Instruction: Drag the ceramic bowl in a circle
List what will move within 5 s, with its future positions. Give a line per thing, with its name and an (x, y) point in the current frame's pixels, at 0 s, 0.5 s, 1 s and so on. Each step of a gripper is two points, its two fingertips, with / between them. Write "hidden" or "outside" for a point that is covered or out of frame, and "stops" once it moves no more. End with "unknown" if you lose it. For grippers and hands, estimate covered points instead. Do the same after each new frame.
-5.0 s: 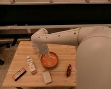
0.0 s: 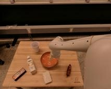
orange ceramic bowl: (49, 60) (50, 59) (51, 59) (52, 59) (52, 58) (53, 58) (54, 58) (55, 57) (56, 57) (56, 57) (57, 56)
robot's right gripper: (49, 59)/(59, 59) (49, 59)/(59, 59) (49, 59)/(59, 59) (50, 59)/(59, 59) (51, 58)/(60, 58) (52, 58)/(60, 58) (53, 59)/(60, 59) (57, 58)/(58, 58) (59, 56)/(59, 56) (62, 55)/(62, 55) (64, 55)/(65, 55)

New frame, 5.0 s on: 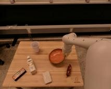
orange ceramic bowl: (57, 56) (57, 56) (57, 56) (57, 56) (56, 56) (56, 56) (56, 56) (56, 56) (56, 56) (55, 56) (54, 56)
robot's right gripper: (64, 55)/(65, 55) (62, 55)/(63, 55) (63, 54)/(63, 54) (61, 55)/(62, 55) (62, 55)/(62, 55) (64, 55)/(65, 55) (62, 54)/(63, 54) (61, 55)/(62, 55) (63, 56)/(63, 56) (63, 55)/(63, 55) (61, 55)/(62, 55)

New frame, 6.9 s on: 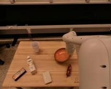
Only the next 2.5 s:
orange ceramic bowl: (62, 55) (58, 54) (53, 55) (49, 57) (50, 60) (54, 60)
robot's right gripper: (69, 55)/(70, 55) (65, 53)/(65, 53) (60, 53)/(61, 53) (57, 55)/(57, 55) (58, 57)/(58, 57) (63, 58)/(63, 58)

